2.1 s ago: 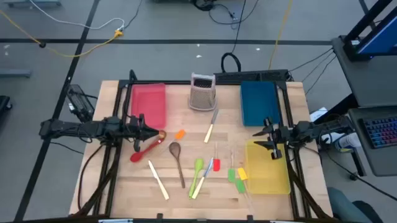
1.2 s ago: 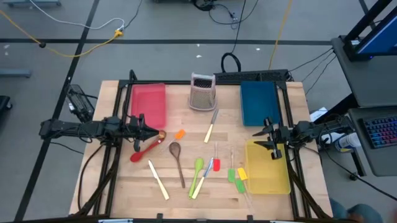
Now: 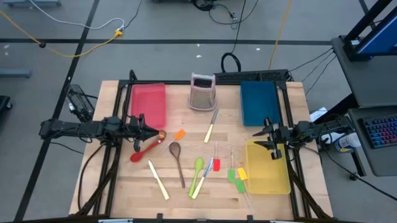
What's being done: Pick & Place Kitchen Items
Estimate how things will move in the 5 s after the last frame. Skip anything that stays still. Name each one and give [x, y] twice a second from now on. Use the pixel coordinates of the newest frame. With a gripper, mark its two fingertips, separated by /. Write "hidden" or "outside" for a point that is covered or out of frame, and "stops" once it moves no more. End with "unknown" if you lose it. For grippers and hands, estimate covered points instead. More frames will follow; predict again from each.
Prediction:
robot's left gripper: [159, 132]/[159, 134] [159, 132]/[159, 134] [159, 132]/[159, 134] [159, 132]/[159, 134] [159, 132]/[159, 134] [159, 132]/[159, 134] [159, 129]/[159, 131] [157, 124]/[157, 126] [152, 117]/[152, 119] [160, 115]/[161, 121] [169, 127]/[169, 133]
robot's right gripper: [254, 142]/[253, 136] [254, 142]/[253, 136] [254, 142]/[253, 136] [254, 142]/[253, 136] [254, 142]/[253, 136] [254, 142]/[253, 136] [256, 142]/[255, 136] [255, 141]/[254, 136] [253, 137]/[253, 130] [249, 138]/[248, 128] [237, 136]/[238, 126]

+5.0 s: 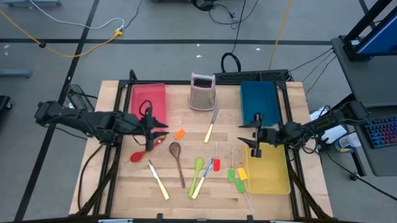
robot's left gripper: [169, 127]/[169, 133] [157, 139]/[158, 143] [151, 145]/[153, 149] [146, 146]/[149, 150] [148, 148]/[149, 150] [153, 148]/[153, 149] stops
robot's right gripper: [237, 136]/[238, 126] [223, 121]/[226, 112] [219, 114]/[222, 106] stops

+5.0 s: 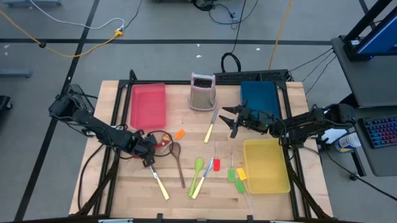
red spoon: [150, 149] [150, 149] [152, 150] [153, 150] [153, 150] [154, 149] [157, 147] [160, 140] [156, 129] [144, 113] [140, 103]
robot's left gripper: [152, 148]/[153, 151] [153, 148]/[154, 152] [153, 148]/[154, 152] [156, 149]/[156, 149] [160, 147]/[161, 150] [162, 144]/[163, 149] [164, 146]/[164, 150] [169, 144]/[169, 145] [168, 123]/[169, 125] [155, 108]/[154, 110] [152, 115]/[150, 117]

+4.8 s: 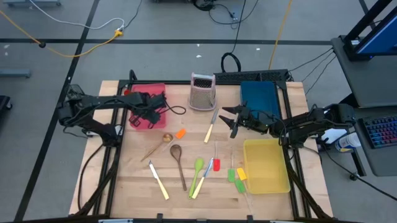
red spoon: [139, 102] [142, 105] [145, 108] stops
robot's left gripper: [147, 111]/[146, 113] [156, 113]/[154, 116] [154, 116]/[152, 117] [158, 113]/[157, 115] [158, 105]/[156, 111] [162, 104]/[161, 110] [165, 130]/[166, 136] [154, 143]/[157, 148] [154, 143]/[157, 148] [156, 143]/[158, 146] [163, 140]/[163, 141]

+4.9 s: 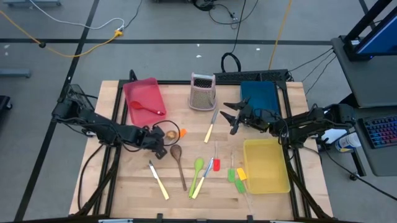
small light wooden spoon: [160, 142] [160, 129] [146, 104] [146, 102] [148, 108] [151, 112] stops
robot's left gripper: [162, 142]/[163, 143] [161, 130]/[162, 130] [147, 104]/[148, 104] [146, 97]/[146, 98] [145, 106]/[146, 106] [152, 113]/[152, 113] [151, 112]/[155, 114] [168, 113]/[170, 114] [178, 149]/[180, 149] [176, 161]/[177, 161] [177, 159]/[182, 161]

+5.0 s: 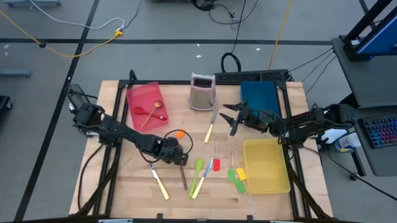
dark wooden spoon: [180, 165] [181, 155] [181, 151] [180, 151] [176, 141] [169, 124] [162, 112] [158, 108] [153, 105] [152, 107] [151, 108]
orange silicone brush with clear handle: [175, 139] [178, 133] stops
robot's left gripper: [177, 159]/[182, 161] [176, 148]/[180, 151] [178, 143]/[183, 146] [178, 145]/[183, 148] [180, 144]/[181, 145] [180, 128]/[181, 128] [158, 101]/[159, 102] [150, 100]/[151, 100] [151, 103]/[152, 104] [150, 104]/[154, 106] [160, 107]/[164, 108]
robot's right gripper: [219, 112]/[223, 105] [219, 113]/[222, 106] [219, 115]/[222, 108] [220, 116]/[223, 109] [221, 117]/[224, 111] stops

